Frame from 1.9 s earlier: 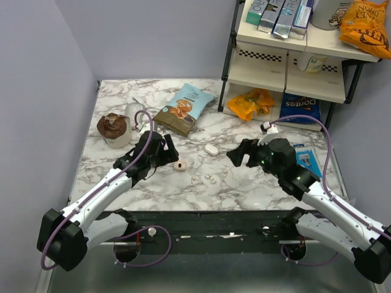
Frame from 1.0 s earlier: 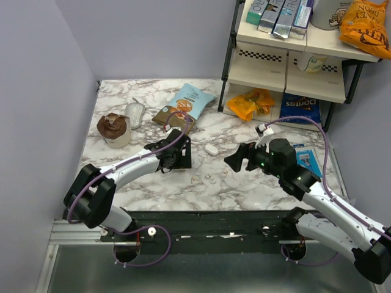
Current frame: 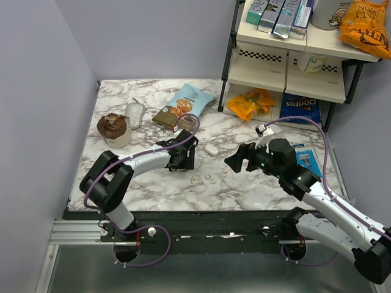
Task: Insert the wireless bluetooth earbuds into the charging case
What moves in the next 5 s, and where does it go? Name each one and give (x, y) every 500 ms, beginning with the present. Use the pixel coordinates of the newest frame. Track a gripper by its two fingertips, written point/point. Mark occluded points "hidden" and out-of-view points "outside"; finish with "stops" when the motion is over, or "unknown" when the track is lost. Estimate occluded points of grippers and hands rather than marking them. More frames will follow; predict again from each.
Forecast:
robot's left gripper: (172, 165)/(189, 166) (173, 165)/(188, 166) (173, 165)/(188, 165) (176, 165)/(188, 166) (173, 164)/(185, 165) (196, 160)/(205, 167) (205, 155)/(213, 166) (207, 159)/(214, 171) (209, 162)/(216, 175) (207, 161)/(214, 174) (205, 160)/(213, 172)
robot's right gripper: (226, 159)/(241, 154) (226, 160)/(241, 155) (226, 160)/(241, 155) (226, 160)/(242, 154) (227, 159)/(242, 155) (224, 147)/(239, 143) (222, 157)/(235, 149) (211, 166)/(223, 157) (207, 166)/(219, 158) (208, 163)/(222, 155) (212, 159)/(226, 151)

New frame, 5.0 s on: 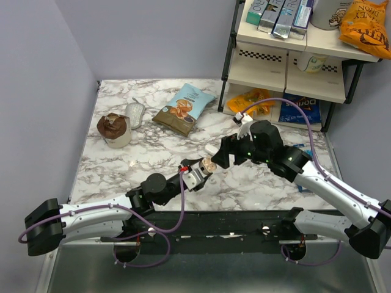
beige charging case: (208, 165) (208, 164) (209, 165) (211, 163) (213, 161) (215, 160) (215, 159) (212, 161) stops
robot's left gripper: (205, 160)/(213, 172) (205, 159)/(213, 171) (205, 159)/(213, 172) (205, 158)/(214, 170) (197, 151)/(213, 169) (199, 144)/(210, 165) (214, 162)/(214, 180) (216, 163)/(215, 176) (216, 164)/(216, 174) (216, 162)/(216, 174) (216, 165)/(216, 170)
robot's right gripper: (212, 159)/(226, 151) (210, 161)/(220, 155) (210, 160)/(215, 157) (213, 159)/(213, 159) (220, 156)/(220, 156) (224, 154)/(224, 154) (217, 152)/(217, 152) (213, 154)/(213, 154) stops

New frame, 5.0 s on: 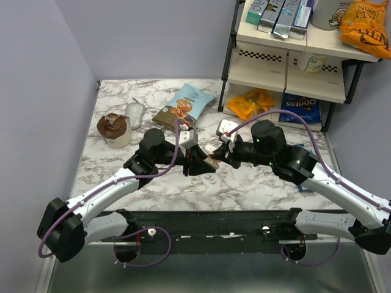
beige charging case: (211, 162) (211, 162) (201, 159) (196, 159) (195, 161) stops
robot's left gripper: (216, 165)/(216, 170) (216, 165)/(216, 170) (208, 162)/(209, 167) (198, 160)/(202, 164) (198, 164)/(202, 168) stops
robot's right gripper: (212, 154)/(212, 154) (211, 158)/(216, 146) (223, 135)/(240, 124) (237, 161)/(243, 161) (225, 171)/(234, 169) (223, 170)/(232, 170) stops

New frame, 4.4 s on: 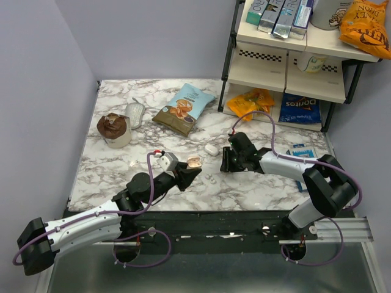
beige charging case: (194, 162) (194, 163) (194, 163) (193, 163) (194, 163) (197, 162) (201, 159) (209, 149) (216, 140) stops
beige earbud: (225, 173) (225, 173) (225, 173) (226, 174) hidden hidden hidden hidden (232, 125) (226, 130) (221, 134)
robot's left gripper: (198, 165)/(202, 168) (198, 165)/(201, 168) (197, 165)/(201, 168) (198, 165)/(201, 169) (197, 165)/(201, 169) (198, 165)/(201, 169) (206, 161)/(210, 165) (216, 147)/(218, 153) (221, 140)/(224, 146) (223, 137)/(225, 143) (223, 137)/(226, 143)
robot's right gripper: (222, 169)/(229, 169) (223, 171)/(231, 170) (222, 171)/(229, 171) (224, 171)/(228, 171) (226, 172)/(228, 172) (233, 163)/(236, 162) (239, 142)/(242, 141) (235, 136)/(239, 135) (232, 124)/(235, 123) (224, 130)/(228, 128) (221, 132)/(225, 130)

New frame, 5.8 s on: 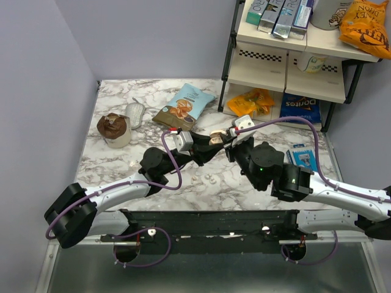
beige charging case: (217, 138) (217, 137) (216, 138) (211, 140) (201, 146) (198, 153) (200, 154) (201, 155) (201, 157) stops
beige earbud: (221, 134) hidden hidden (238, 159) stops
robot's left gripper: (223, 138)/(226, 143) (223, 138)/(226, 143) (223, 137)/(225, 142) (218, 142)/(220, 147) (205, 148)/(208, 152) (204, 155)/(207, 159) (205, 157)/(208, 160) (205, 158)/(209, 161) (206, 158)/(209, 162) stops
robot's right gripper: (221, 133)/(225, 131) (216, 136)/(227, 130) (217, 133)/(234, 124) (244, 122)/(262, 120) (237, 148)/(251, 147) (236, 154)/(247, 153) (236, 156)/(245, 155) stops

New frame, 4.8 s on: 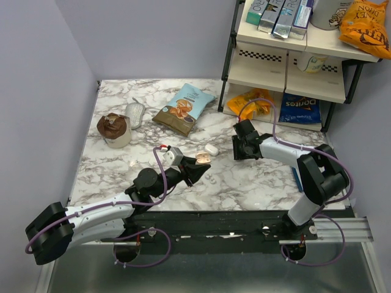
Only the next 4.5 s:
beige charging case: (203, 159) (203, 159) (203, 156) (205, 153) (215, 144) (222, 140) (226, 139) (227, 135) (228, 133) (229, 132)
beige earbud: (238, 159) (238, 159) hidden hidden (236, 131) (234, 132) stops
robot's left gripper: (207, 160)/(211, 164) (208, 161)/(211, 165) (207, 160)/(211, 164) (209, 154)/(213, 158) (222, 136)/(226, 141) (227, 139)/(230, 144) (231, 141)/(234, 146) (233, 136)/(236, 141) (234, 133)/(237, 138) (234, 132)/(237, 137)
robot's right gripper: (237, 157)/(244, 156) (239, 156)/(242, 156) (238, 150)/(241, 150) (237, 136)/(240, 136) (236, 132)/(238, 131) (232, 133)/(234, 131) (232, 133)/(234, 132) (234, 133)/(236, 132) (235, 128)/(237, 126) (235, 127)/(237, 125)

